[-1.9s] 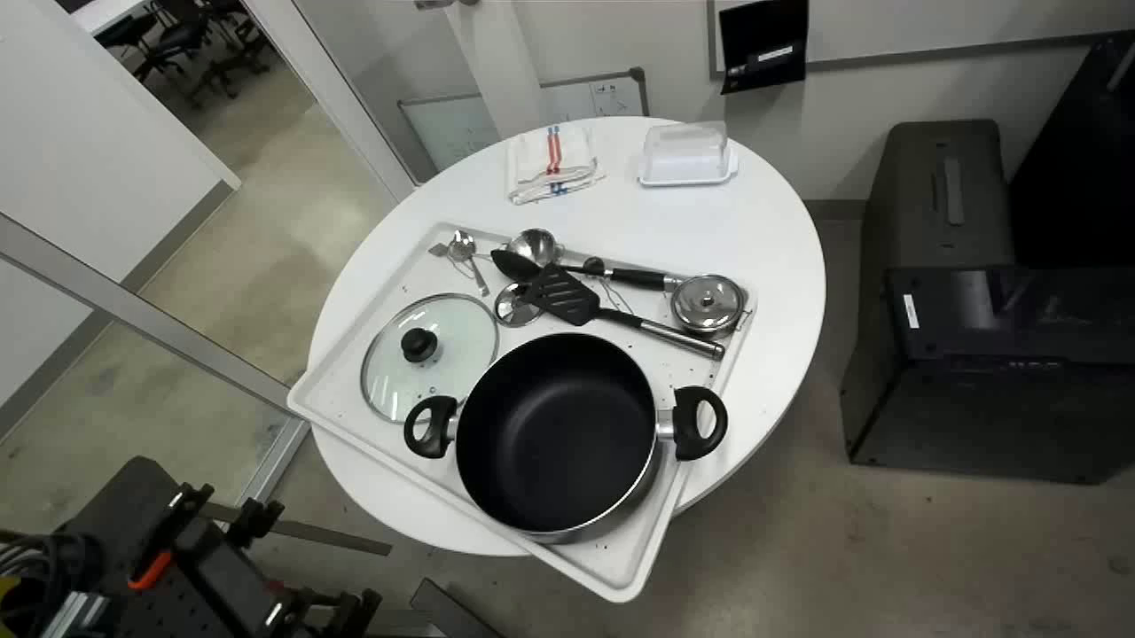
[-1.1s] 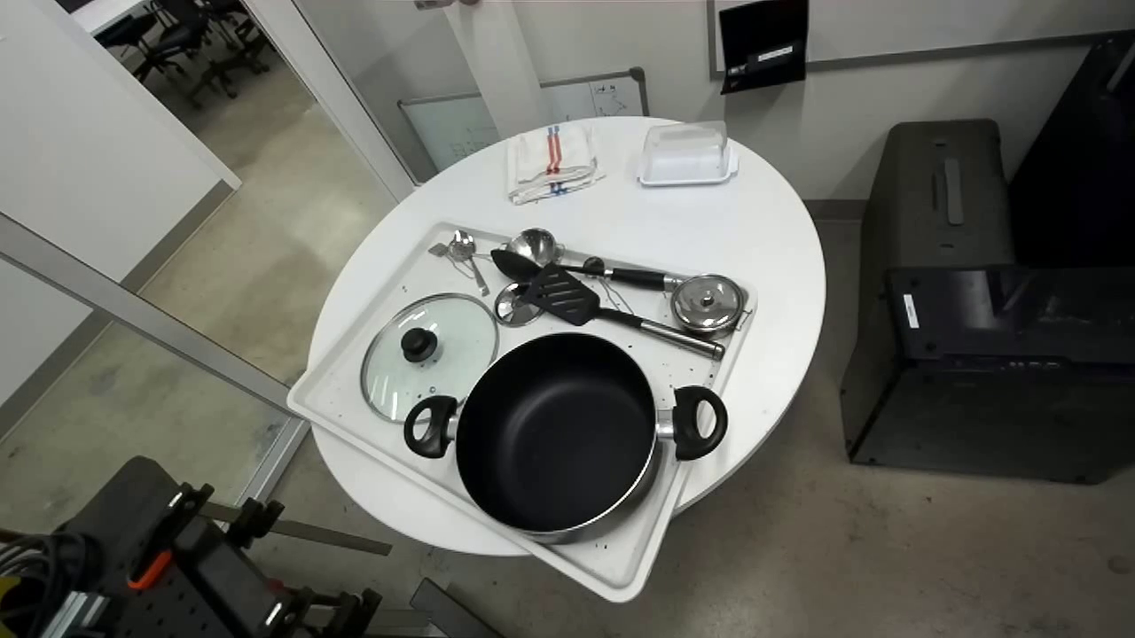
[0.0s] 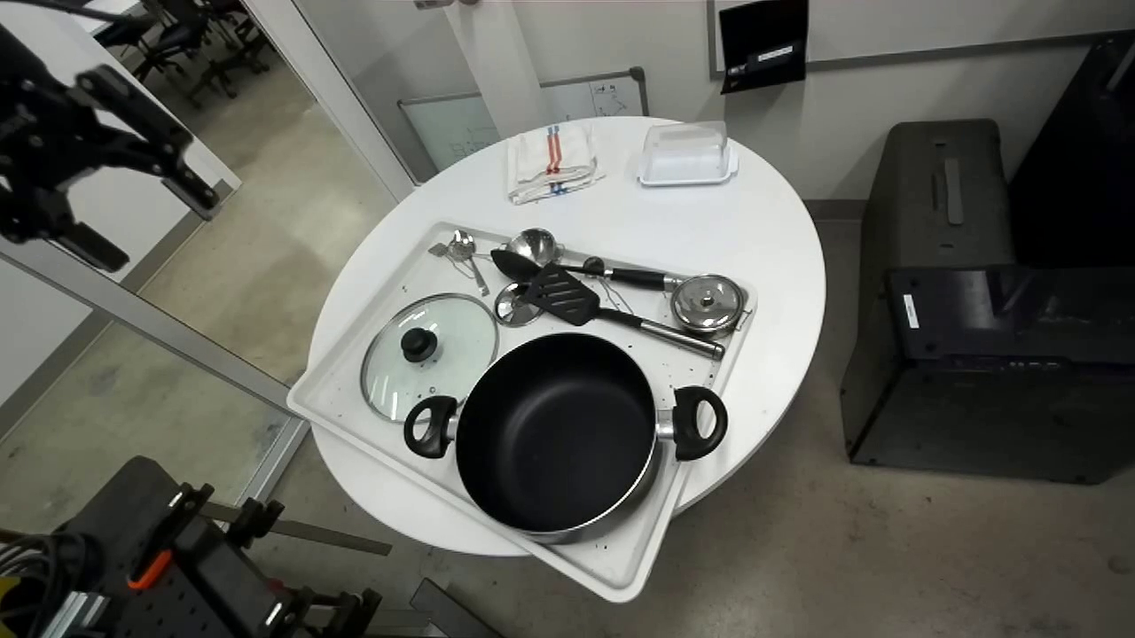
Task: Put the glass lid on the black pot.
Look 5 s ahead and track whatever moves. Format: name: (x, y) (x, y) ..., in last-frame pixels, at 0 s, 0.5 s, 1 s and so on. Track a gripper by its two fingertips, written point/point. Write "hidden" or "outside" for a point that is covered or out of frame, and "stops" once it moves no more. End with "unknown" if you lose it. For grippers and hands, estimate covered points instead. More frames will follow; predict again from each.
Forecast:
glass lid with black knob: (429, 358) (429, 358) (429, 358) (429, 358) (429, 358) (429, 358) (429, 358) (428, 357) (424, 353) (420, 340) (416, 327)
gripper: (214, 213)/(129, 262) (307, 245)/(235, 293) (362, 258)/(306, 305) (389, 288)/(340, 332) (407, 322)/(361, 363) (424, 329)/(384, 369) (430, 324)/(397, 359) (428, 333)/(408, 354) (421, 327)/(401, 348) (400, 303)/(379, 326) (400, 286)/(373, 307)

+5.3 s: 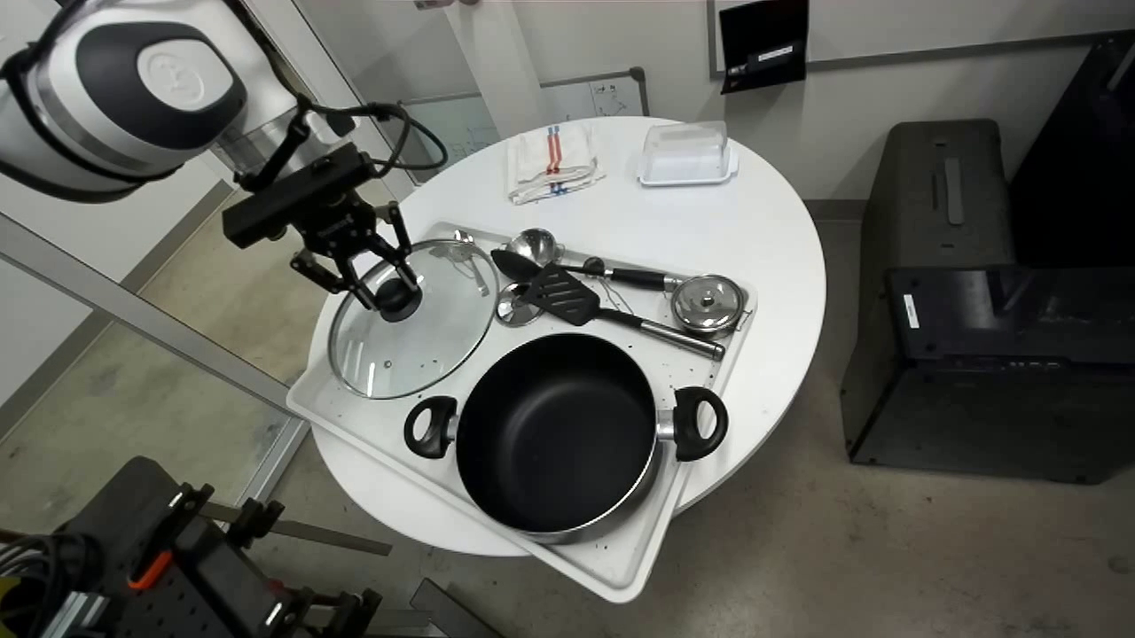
glass lid with black knob: (413, 319) (437, 341) (461, 364) (483, 386) (504, 409) (526, 428) (547, 429) stops
gripper: (415, 289)/(384, 307) (453, 312)/(418, 320) (467, 344)/(434, 339) (478, 374)/(450, 358) (500, 406)/(475, 382) (526, 423)/(500, 396) (546, 424)/(522, 396) stops

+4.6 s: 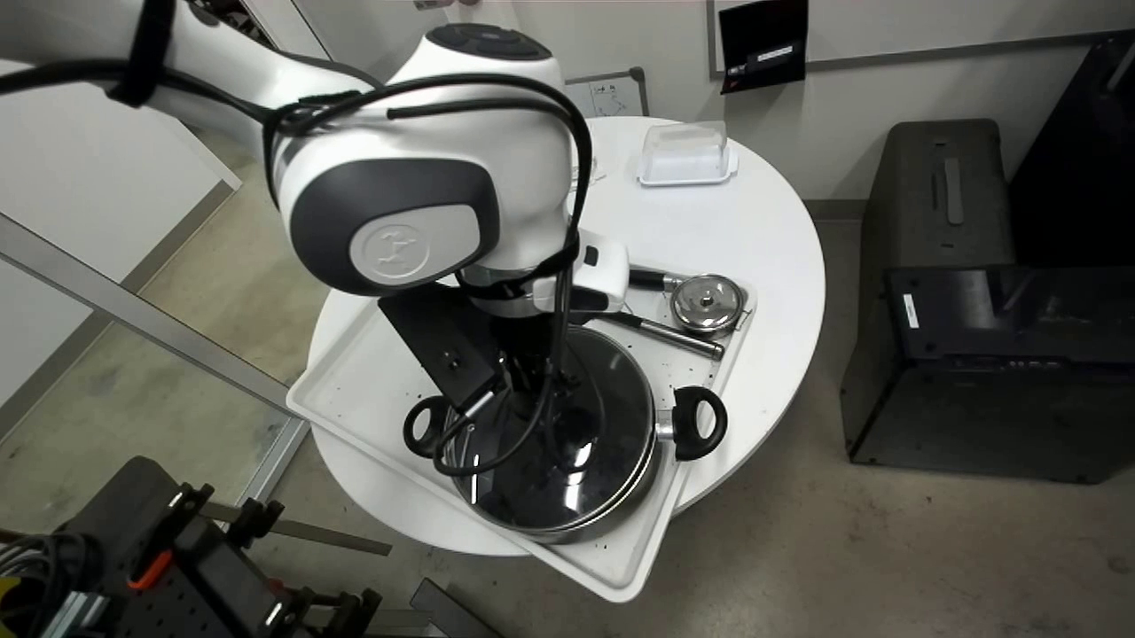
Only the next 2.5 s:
gripper: (549, 424)/(526, 396) (552, 423)/(528, 396) (555, 429)/(532, 401) (557, 426)/(534, 398) (562, 422)/(527, 382) (567, 413)/(522, 362)

